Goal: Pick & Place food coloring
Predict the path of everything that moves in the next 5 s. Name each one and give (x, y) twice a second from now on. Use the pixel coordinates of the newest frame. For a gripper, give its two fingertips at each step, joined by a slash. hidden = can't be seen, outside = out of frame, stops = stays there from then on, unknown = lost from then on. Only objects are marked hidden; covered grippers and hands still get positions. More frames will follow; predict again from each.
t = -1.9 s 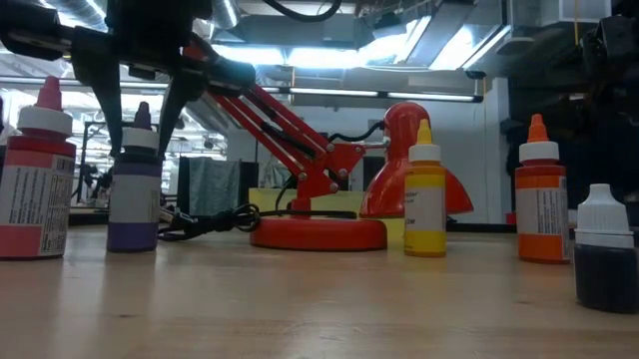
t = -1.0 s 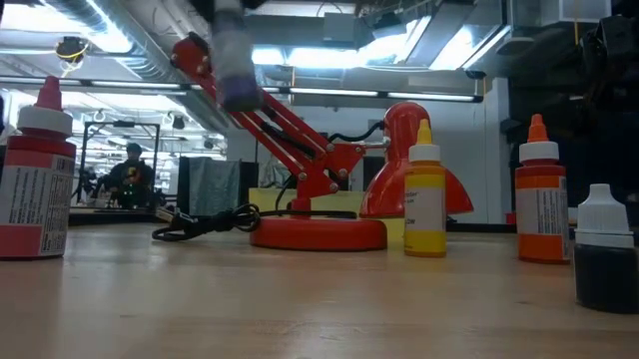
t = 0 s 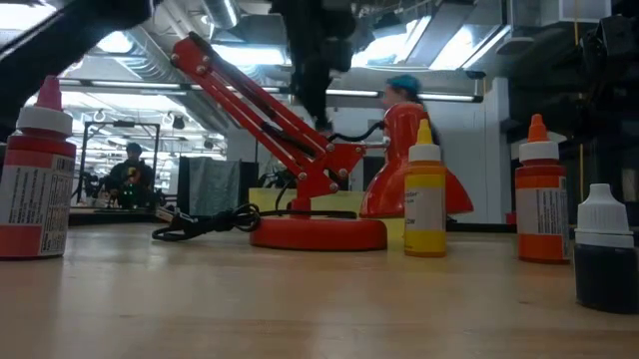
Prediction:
purple food coloring bottle: (326, 140) hidden hidden hidden (276, 201) stops
robot's left gripper: (321, 123)/(323, 121) (297, 165)/(301, 164) (291, 176)/(295, 176) (279, 191)/(284, 191) (275, 185)/(280, 186) (275, 178)/(283, 179) (289, 119)/(297, 120) outside (84, 26)/outside (82, 112)/(16, 84) (52, 143)/outside

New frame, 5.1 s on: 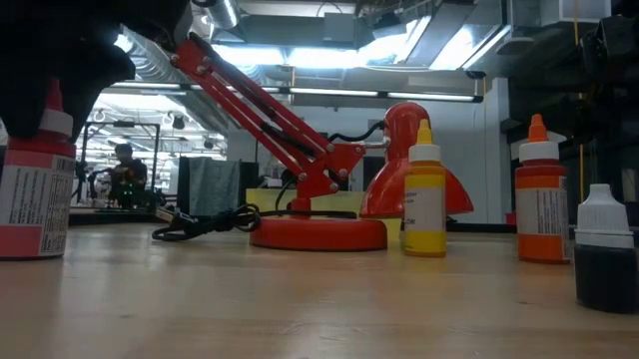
pink food coloring bottle: (38, 177) (28, 177) (55, 48) (256, 6) (295, 82) (318, 165) hidden hidden hidden hidden hidden
robot's left gripper: (47, 146)/outside (31, 143)/outside (59, 29)/outside outside (300, 70)/(302, 63) (310, 143)/(314, 142) (302, 179)/(304, 180) (298, 190)/(300, 191) (304, 181)/(309, 182) (307, 110)/(314, 108) (250, 52)/(253, 45)

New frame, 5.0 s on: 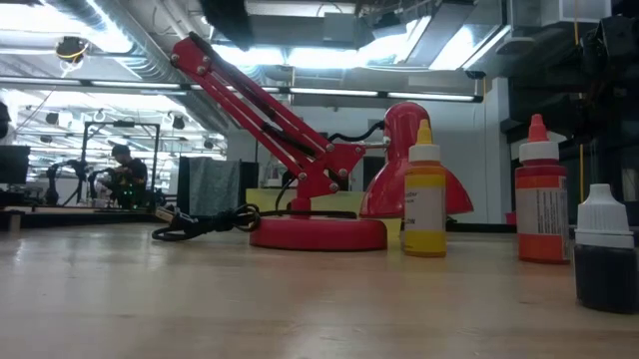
robot's left gripper: (250, 52)/(253, 45) outside (142, 50)/(101, 9) (146, 96)/(132, 72) (158, 137)/(170, 127) (167, 132)/(180, 123) (163, 129)/(175, 126) (157, 126)/(172, 123) (156, 126)/(172, 117) (164, 123)/(174, 118) (163, 123)/(174, 117)

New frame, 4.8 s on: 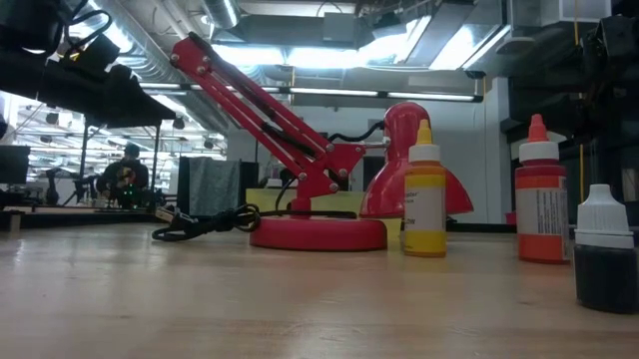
robot's right gripper: (519, 88)/(520, 121) (519, 88)/(520, 121) (521, 77)/(518, 116) (485, 46)/(497, 68) (473, 115)/(512, 126) (482, 180)/(539, 182) (509, 231)/(571, 229) (507, 236)/(561, 236) (520, 236)/(547, 236) (533, 233)/(545, 233) (525, 172)/(533, 171)

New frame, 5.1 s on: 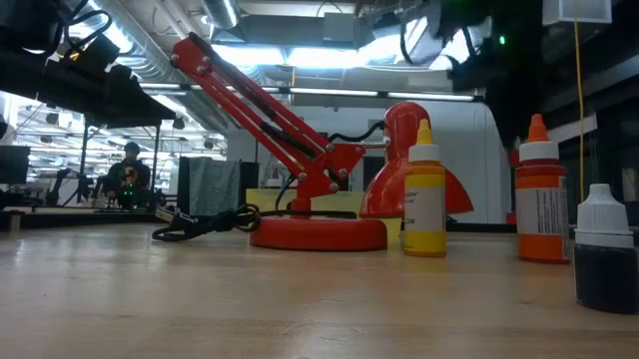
small red food coloring bottle: (516, 151) (455, 89) (398, 79) (362, 115) (351, 139) hidden hidden hidden hidden hidden hidden
robot's right gripper: (518, 156)/(525, 155) (460, 90)/(465, 91) (404, 80)/(407, 81) (365, 115)/(367, 116) (341, 147)/(344, 148) (338, 181)/(341, 181) (336, 205)/(339, 205) (334, 216)/(337, 215) (333, 216)/(338, 215) (333, 196)/(338, 195) (366, 121)/(373, 122)

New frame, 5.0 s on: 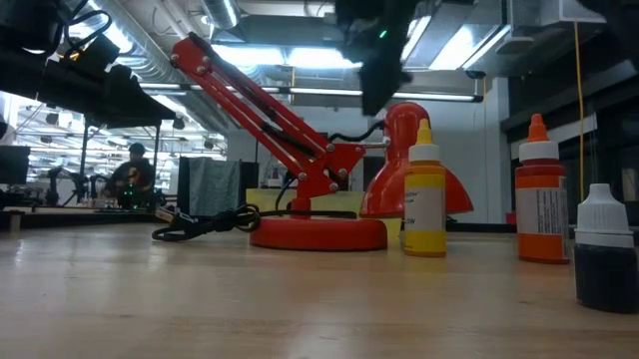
robot's right gripper: (366, 121)/(373, 122) (462, 68)/(469, 75) (637, 68)/(606, 87) outside outside outside outside outside outside outside (492, 75)/(493, 77)

